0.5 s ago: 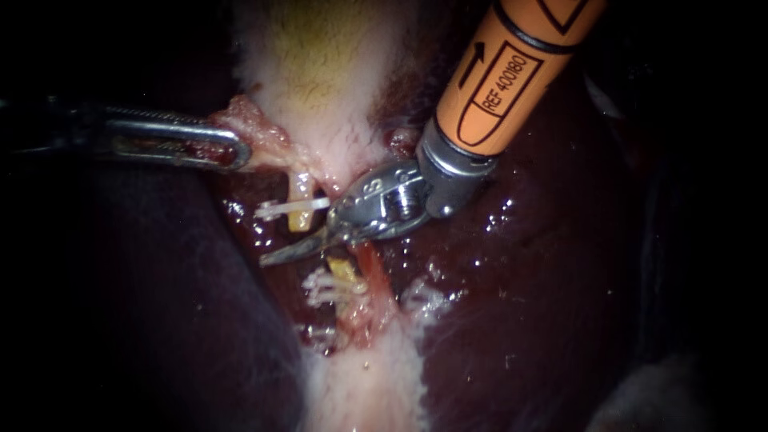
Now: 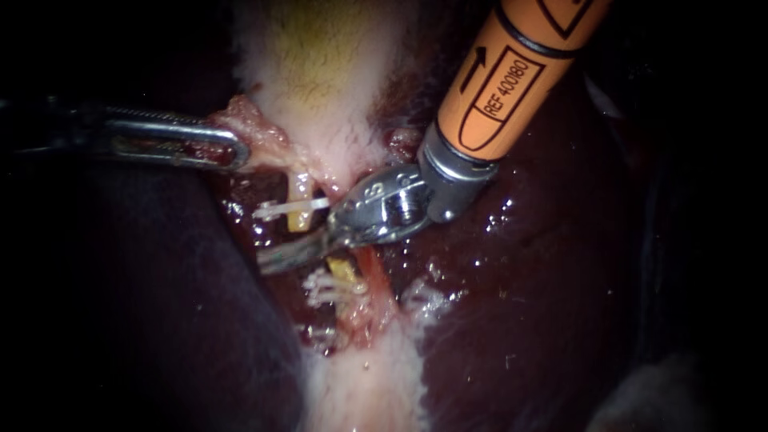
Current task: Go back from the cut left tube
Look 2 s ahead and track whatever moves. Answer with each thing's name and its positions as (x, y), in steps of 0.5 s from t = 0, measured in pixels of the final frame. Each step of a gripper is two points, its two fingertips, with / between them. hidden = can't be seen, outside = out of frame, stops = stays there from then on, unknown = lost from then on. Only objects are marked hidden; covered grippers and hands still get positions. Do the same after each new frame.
right gripper: (257, 252)/(262, 274) (253, 235)/(268, 294) (329, 234)/(335, 305) (468, 217)/(475, 288) (480, 213)/(487, 285)

